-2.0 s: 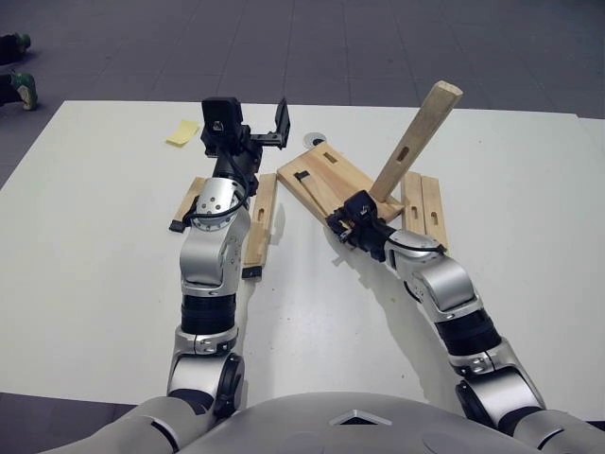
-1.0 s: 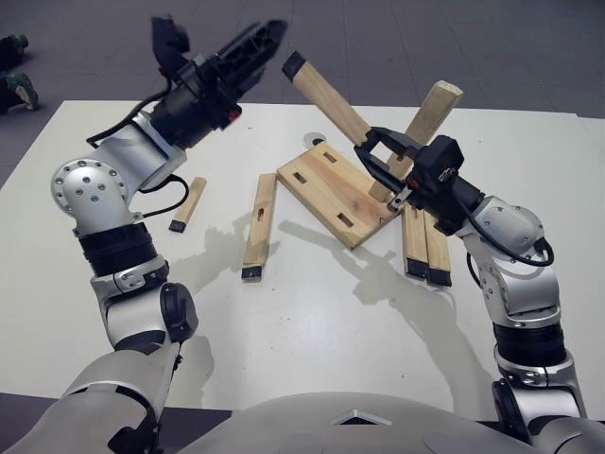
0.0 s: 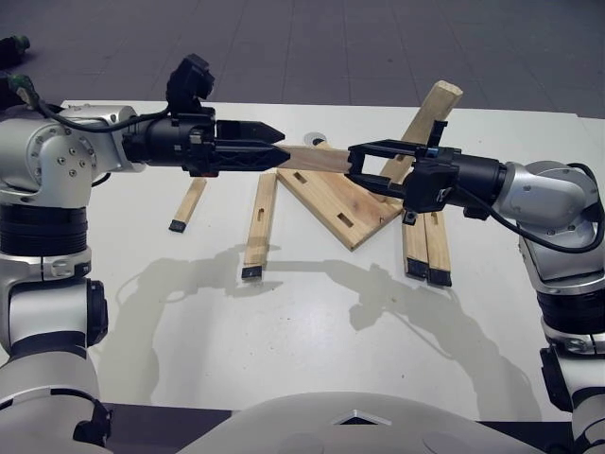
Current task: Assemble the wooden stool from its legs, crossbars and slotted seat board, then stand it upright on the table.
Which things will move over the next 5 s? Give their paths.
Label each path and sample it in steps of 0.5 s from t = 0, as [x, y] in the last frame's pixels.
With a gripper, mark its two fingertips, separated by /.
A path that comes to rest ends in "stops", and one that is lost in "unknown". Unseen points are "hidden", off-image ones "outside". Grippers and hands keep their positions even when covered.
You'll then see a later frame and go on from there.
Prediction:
slotted wooden seat board: [339, 194] [339, 194] [339, 194] [339, 194] [339, 194] [335, 194] [323, 195] [313, 196] stops
slotted wooden leg: [415, 142] [415, 142] [415, 142] [415, 142] [415, 142] [408, 143] [389, 152] [372, 165] stops
wooden crossbar with black ends: [302, 157] [301, 157] [300, 156] [299, 143] [288, 103] [278, 93] [286, 140] [284, 180] [288, 171] [292, 156] [293, 161]
left gripper: [285, 135]/[290, 156] [289, 141]/[295, 158] [292, 146]/[299, 160] [290, 140]/[299, 153] [277, 108]/[290, 120] [272, 97]/[286, 105] [280, 141]/[291, 151] [277, 176]/[284, 190] [279, 167]/[289, 182] [285, 150]/[296, 165] [287, 151]/[298, 166]
right gripper: [345, 175]/[350, 148] [345, 172]/[349, 145] [345, 169]/[348, 142] [352, 148]/[369, 104] [408, 115]/[461, 64] [441, 138]/[502, 106] [380, 184]/[420, 139] [381, 170]/[431, 122] [398, 88]/[480, 30] [325, 106]/[388, 31] [331, 132]/[385, 66]

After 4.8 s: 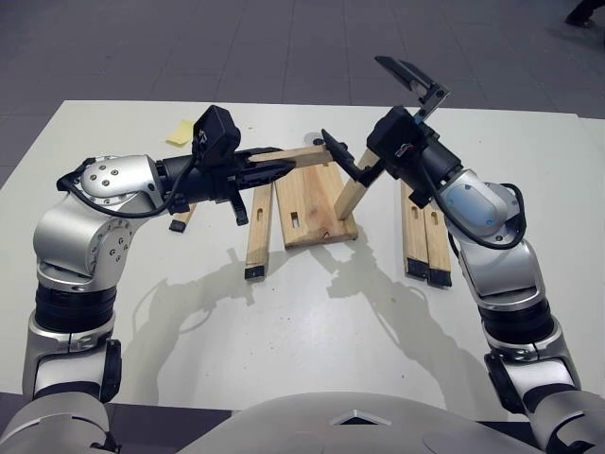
wooden crossbar with black ends: [290, 159] [297, 164] [305, 169] [309, 173] [310, 176] [310, 179] [311, 181] [315, 181] [321, 181] stops
left gripper: [285, 149]/[296, 165] [291, 155]/[301, 169] [297, 160]/[306, 173] [301, 164]/[309, 177] [302, 168]/[310, 180] [302, 171]/[311, 183] [303, 173]/[312, 185] [307, 173]/[316, 185] [314, 172]/[323, 184] [321, 176]/[330, 187] [317, 176]/[327, 188]
right gripper: [322, 130]/[375, 57] [343, 136]/[399, 80] [365, 142]/[422, 103] [375, 147]/[433, 117] [371, 152]/[426, 119] [366, 156]/[418, 122] [363, 160]/[414, 124] [365, 160]/[416, 125] [374, 155]/[431, 124] [424, 142]/[491, 120] [429, 150]/[495, 129]

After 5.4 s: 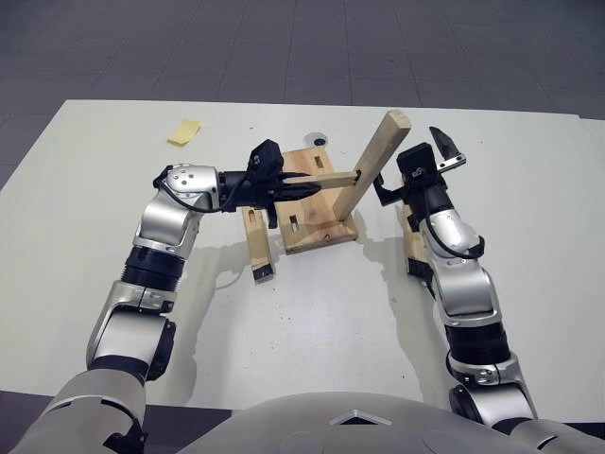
slotted wooden leg with black tip: [436, 231] [436, 231] [436, 231] [436, 231] [436, 231] [436, 231] [437, 232] [447, 234] [450, 235] [447, 230] [531, 54]
left gripper: [312, 175]/[321, 188] [314, 176]/[324, 188] [311, 172]/[320, 192] [307, 167]/[316, 198] [240, 66]/[271, 113] [184, 6]/[234, 47] [162, 16]/[219, 35] [157, 34]/[217, 43] [162, 77]/[219, 75] [172, 73]/[231, 70] [190, 12]/[261, 12]
right gripper: [373, 166]/[430, 127] [376, 159]/[432, 123] [371, 161]/[427, 124] [365, 164]/[420, 127] [398, 153]/[459, 128] [423, 168]/[488, 154] [425, 206]/[488, 197] [432, 226]/[491, 216] [435, 234]/[476, 227] [436, 236]/[460, 230] [512, 39]/[557, 38]

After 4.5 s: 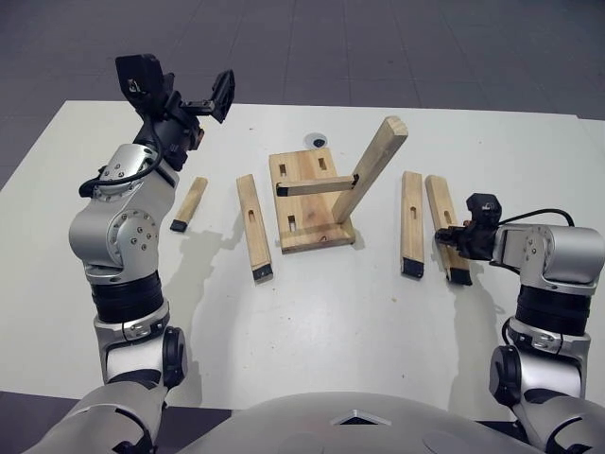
slotted wooden leg with black tip: [447, 230] [531, 54] [495, 13] [428, 5] [385, 3] [360, 4] [350, 5] [291, 3] [223, 45] [193, 121] [208, 140]
left gripper: [172, 73]/[231, 70] [190, 12]/[261, 12] outside outside outside [278, 0]/[319, 0] [276, 0]/[307, 0] outside outside [147, 78]/[170, 72] [168, 98]/[190, 93]
right gripper: [436, 236]/[460, 230] [512, 39]/[557, 38] [470, 0]/[519, 0] [398, 0]/[447, 0] [357, 1]/[405, 0] [343, 24]/[387, 0] [342, 38]/[387, 5] [404, 50]/[476, 18] [414, 131]/[482, 98] [346, 246]/[377, 210] [318, 251]/[348, 219]

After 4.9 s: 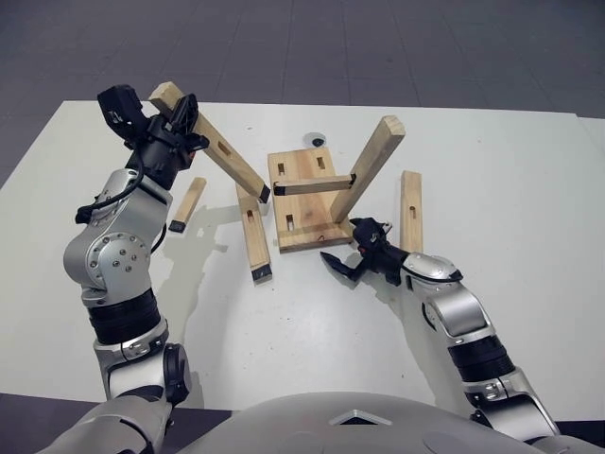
slotted wooden seat board: [310, 199] [302, 192] [295, 187] [293, 187] [293, 187] [294, 181] [297, 176] [300, 174] [302, 172] [304, 171] [313, 174]
slotted wooden leg: [370, 169] [352, 165] [338, 162] [335, 162] [334, 158] [334, 150] [334, 145] [336, 143] [338, 141] [344, 140] [353, 148]
wooden crossbar with black ends: [317, 185] [300, 177] [287, 170] [284, 170] [284, 166] [285, 157] [287, 150] [290, 147] [294, 144] [299, 144] [306, 151]
slotted wooden leg with black tip: [253, 227] [248, 228] [243, 228] [240, 228] stops
slotted wooden leg with black tip: [210, 141] [199, 138] [192, 137] [204, 149] [217, 151] [225, 145] [232, 140] [241, 137] [250, 133] [252, 133] [265, 136]
left gripper: [171, 98]/[193, 94] [158, 94]/[179, 89] [150, 93]/[171, 88] [163, 106]/[183, 101] [183, 108]/[203, 105] [196, 104]/[216, 101] [204, 101]/[225, 99] [214, 98]/[236, 96] [224, 96]/[247, 93] [228, 96]/[249, 94] [242, 100]/[263, 99]
right gripper: [320, 253]/[350, 220] [310, 243]/[343, 214] [301, 234]/[337, 208] [298, 234]/[335, 208] [310, 212]/[351, 188] [355, 131]/[412, 112] [358, 73]/[419, 55] [322, 52]/[374, 29] [286, 30]/[330, 3] [268, 135]/[308, 111] [371, 74]/[424, 60]

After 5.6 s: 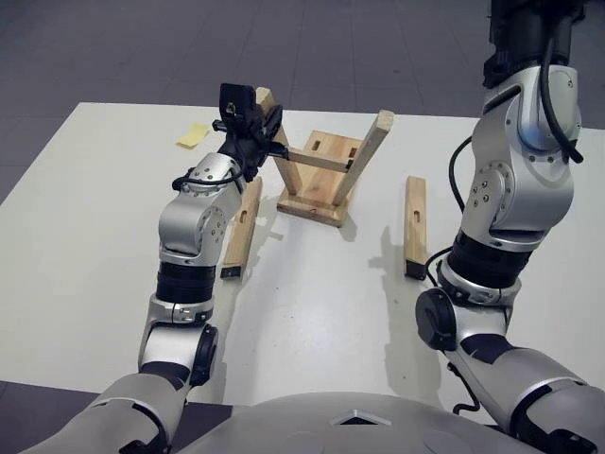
slotted wooden seat board: [323, 178] [341, 180] [343, 180] [342, 179] [340, 178] [338, 177] [332, 174] [326, 170] stops
slotted wooden leg: [363, 157] [401, 156] [406, 156] [403, 155] [400, 154] [397, 152] [389, 148] [382, 143] [381, 143] stops
wooden crossbar with black ends: [316, 160] [349, 165] [354, 166] [351, 165] [349, 164] [347, 163] [340, 158] [334, 154] [333, 154] stops
slotted wooden leg with black tip: [280, 140] [304, 149] [308, 152] [306, 151] [304, 149] [302, 148] [296, 145] [290, 143] [289, 143] [285, 143] [283, 143]
left gripper: [260, 104]/[281, 105] [285, 117]/[322, 128] [280, 62]/[338, 74] [246, 42]/[305, 49] [212, 21]/[272, 25] [178, 0]/[239, 0] [151, 10]/[220, 2] [125, 21]/[200, 5] [86, 103]/[150, 70] [107, 116]/[170, 84] [116, 119]/[179, 90]
right gripper: [494, 0]/[562, 0] [479, 35]/[543, 40] [475, 78]/[554, 82] [476, 93]/[551, 98] [476, 108]/[549, 114] [476, 124]/[546, 131] [468, 105]/[542, 114] [459, 86]/[538, 97] [341, 63]/[412, 53] [260, 152]/[296, 131] [268, 144]/[294, 131]

